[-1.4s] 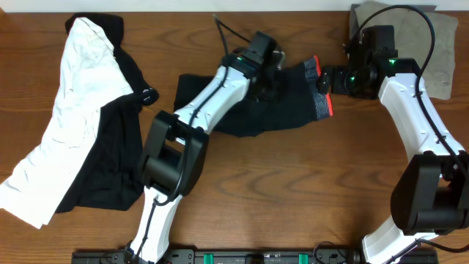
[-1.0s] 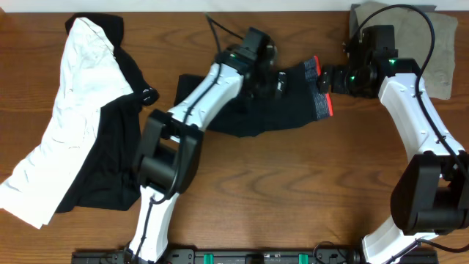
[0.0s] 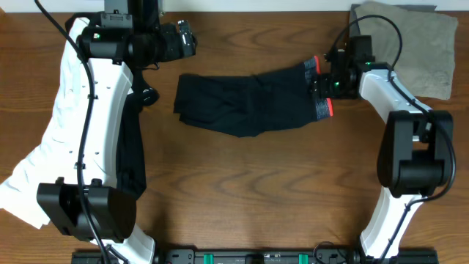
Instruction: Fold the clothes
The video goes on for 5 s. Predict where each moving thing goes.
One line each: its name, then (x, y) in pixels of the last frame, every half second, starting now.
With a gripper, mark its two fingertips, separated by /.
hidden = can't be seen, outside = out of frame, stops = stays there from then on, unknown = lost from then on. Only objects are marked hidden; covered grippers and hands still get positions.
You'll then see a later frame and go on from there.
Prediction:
black shorts with red waistband: (255, 101) (266, 101) (277, 102) (288, 102) (276, 104) (265, 106) (265, 107) (272, 108) (280, 109) stops
robot's left gripper: (162, 48)/(196, 40) (158, 52)/(193, 44) (154, 55)/(190, 47) (140, 60)/(178, 53) (105, 67)/(142, 54) (98, 69)/(135, 55) (101, 74)/(137, 60) stops
robot's right gripper: (307, 91)/(330, 91) (300, 87)/(312, 89) (315, 94)/(315, 94) (340, 75)/(340, 75) (290, 72)/(290, 72) (249, 83)/(249, 83) (284, 85)/(284, 85) (333, 93)/(342, 96) (331, 113)/(345, 117) (329, 104)/(344, 107) (334, 106)/(335, 106)

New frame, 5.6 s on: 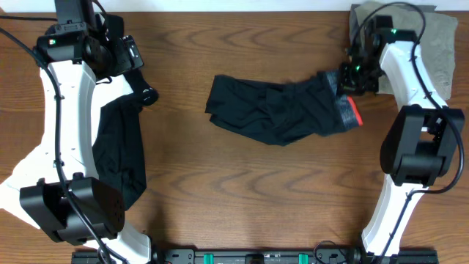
black shorts with red waistband: (283, 108) (305, 98) (298, 96) (281, 98) (264, 99) (257, 102) (256, 103) (256, 103) (256, 103) (256, 103) (259, 97)
robot's left gripper: (100, 71)/(136, 58) (100, 71)/(136, 58) (100, 69)/(136, 56) (100, 69)/(136, 56) (100, 69)/(136, 56) (100, 69)/(136, 55) (106, 68)/(142, 56) (112, 74)/(146, 62) (107, 77)/(141, 64) (100, 90)/(134, 76) (100, 90)/(134, 76)
robot's right gripper: (340, 91)/(340, 91) (358, 69)/(358, 69) (362, 67)/(362, 67) (293, 58)/(293, 58) (257, 78)/(258, 78) (217, 102)/(238, 94) (242, 95)/(248, 93) (240, 121)/(240, 121) (240, 121)/(246, 118) (260, 101)/(263, 100) (258, 117)/(260, 116)

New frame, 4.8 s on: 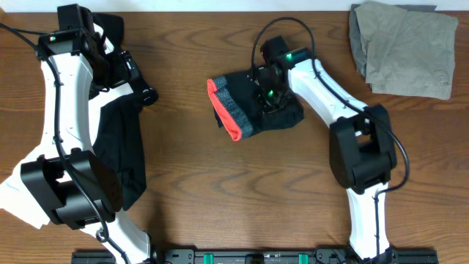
black shorts with red waistband: (256, 103) (267, 84) (306, 67) (316, 64) (318, 63) (321, 62) (325, 60) (333, 59) (331, 59) (360, 38) (389, 18)
robot's right gripper: (259, 115)/(261, 114) (267, 103)/(270, 102) (311, 79)/(324, 77) (298, 48)/(319, 42) (266, 66)/(287, 58) (270, 73)/(290, 66) (285, 70)/(298, 66) (302, 68)/(302, 68) (301, 45)/(301, 45) outside outside

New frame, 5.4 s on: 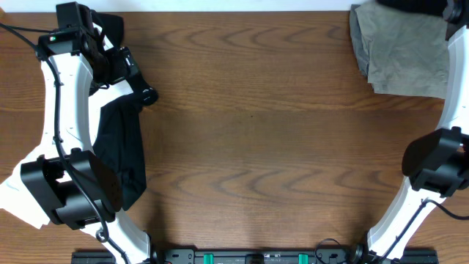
black shorts with red waistband: (412, 1) (411, 2) (408, 11) (406, 23) (406, 29) (407, 35) stops
robot's right gripper: outside outside outside (423, 23)/(423, 23) (398, 86)/(418, 58) (396, 39)/(405, 35) (409, 1)/(409, 1) (397, 31)/(397, 31) (398, 29)/(399, 29) outside outside

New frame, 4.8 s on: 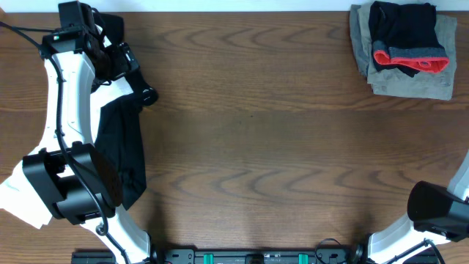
robot's left gripper: (101, 82)/(133, 66) (101, 82)/(133, 66) (101, 82)/(133, 66) (100, 82)/(133, 66) (101, 82)/(133, 66) (101, 82)/(133, 66) (101, 82)/(133, 66) (101, 82)/(133, 66) (102, 75)/(135, 60) (124, 50)/(162, 45) (125, 109)/(163, 106)
robot's right gripper: outside outside (397, 37)/(450, 37) (380, 67)/(434, 57) (345, 134)/(388, 124) (344, 146)/(386, 140) (348, 147)/(390, 144) stops

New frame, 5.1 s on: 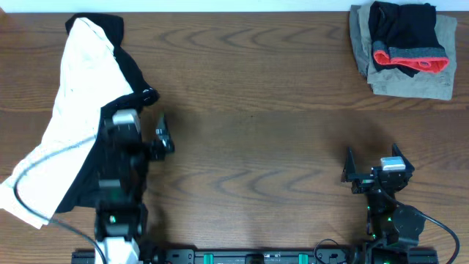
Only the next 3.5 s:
robot's left gripper: (126, 119)/(164, 116) (128, 146)/(164, 143) (123, 152)/(160, 147) stops

